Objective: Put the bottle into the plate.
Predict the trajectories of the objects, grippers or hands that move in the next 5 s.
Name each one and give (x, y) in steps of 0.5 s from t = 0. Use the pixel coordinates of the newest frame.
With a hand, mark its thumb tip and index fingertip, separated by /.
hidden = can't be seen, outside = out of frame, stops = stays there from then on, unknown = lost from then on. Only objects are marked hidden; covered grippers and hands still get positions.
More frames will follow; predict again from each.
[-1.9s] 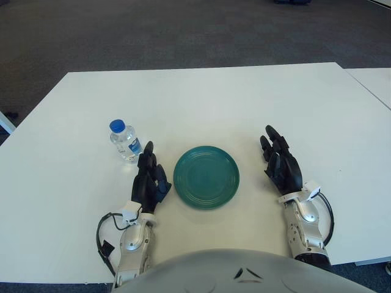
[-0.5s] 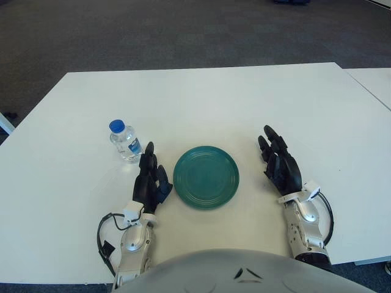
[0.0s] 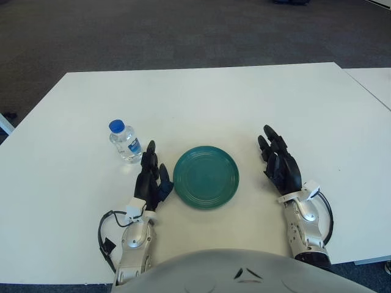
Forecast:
left robot hand: (162, 164)/(153, 141) (165, 157)/(152, 134) (173, 147)/(156, 119) (176, 149)/(161, 121) (177, 151)/(161, 126) (169, 161)/(150, 142) (170, 166)/(147, 153) (157, 167)/(137, 158) (144, 169)/(128, 163) (140, 166)/(120, 161) (150, 157)/(115, 151)
right robot hand: (273, 154)/(265, 126) (272, 153)/(265, 126) (271, 151)/(263, 125) (272, 150)/(263, 124) (270, 149)/(262, 123) (265, 148)/(257, 122) (268, 142)/(257, 118) (272, 139)/(260, 115) (276, 136)/(263, 113) (279, 135)/(267, 112) (281, 136)/(271, 114)

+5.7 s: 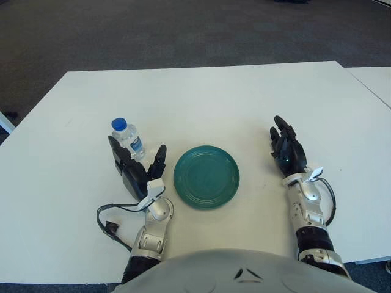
clear water bottle with blue cap: (128, 141) (135, 135) (136, 134) (136, 134) (136, 134) (137, 132) (139, 131) (146, 128) (154, 128) (161, 129) (169, 129)
left robot hand: (164, 145)/(109, 136) (170, 145)/(117, 132) (165, 143)/(114, 131) (157, 135)/(103, 128) (153, 129)/(101, 126) (153, 126)/(109, 122) (154, 123)/(119, 119) (159, 121)/(136, 113) (168, 124)/(147, 112) (177, 127)/(159, 110) (186, 129)/(170, 109)
right robot hand: (283, 137)/(276, 116) (276, 138)/(267, 118) (275, 138)/(267, 118) (277, 136)/(270, 116) (280, 134)/(273, 114) (279, 135)/(272, 115) (278, 136)/(271, 116) (277, 137)/(271, 117) (275, 138)/(268, 117) (272, 138)/(265, 118) (269, 139)/(262, 118)

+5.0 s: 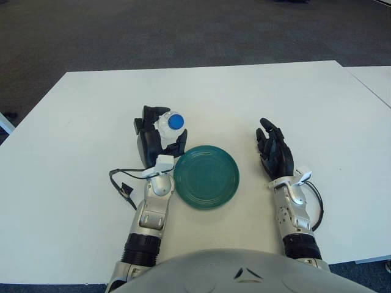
clear water bottle with blue cap: (169, 129) (173, 126) (176, 129) (187, 136) (192, 143) (195, 149) (198, 154) (198, 155) (200, 157) (204, 158) (211, 163)
left robot hand: (186, 129)/(170, 109) (190, 127)/(175, 103) (193, 132)/(179, 108) (203, 141)/(191, 116) (208, 147)/(196, 123) (210, 153)/(199, 129) (213, 159)/(202, 136) (213, 159)/(202, 136) (215, 161)/(204, 138) (219, 164)/(209, 140) (225, 170)/(217, 144)

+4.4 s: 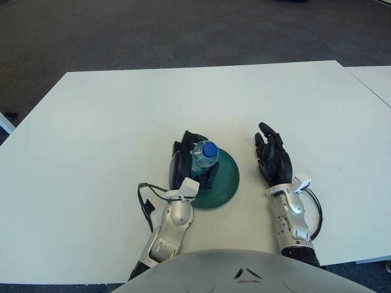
clear water bottle with blue cap: (203, 157) (210, 162) (213, 164) (214, 162) (214, 160) stops
left robot hand: (218, 162)/(208, 139) (225, 169)/(216, 143) (227, 173)/(221, 146) (228, 169)/(219, 141) (228, 165)/(217, 137) (229, 161)/(216, 132) (232, 163)/(212, 124) (227, 162)/(203, 119) (222, 160)/(193, 115) (198, 156)/(173, 118) (176, 152)/(159, 122)

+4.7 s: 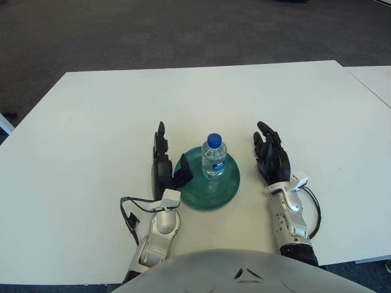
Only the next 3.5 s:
left robot hand: (183, 154)/(161, 121) (171, 151)/(157, 122) (158, 148)/(152, 123) (160, 144)/(161, 127) (165, 143)/(168, 131) (164, 141)/(166, 130) (158, 137)/(161, 126) (153, 133)/(157, 122)

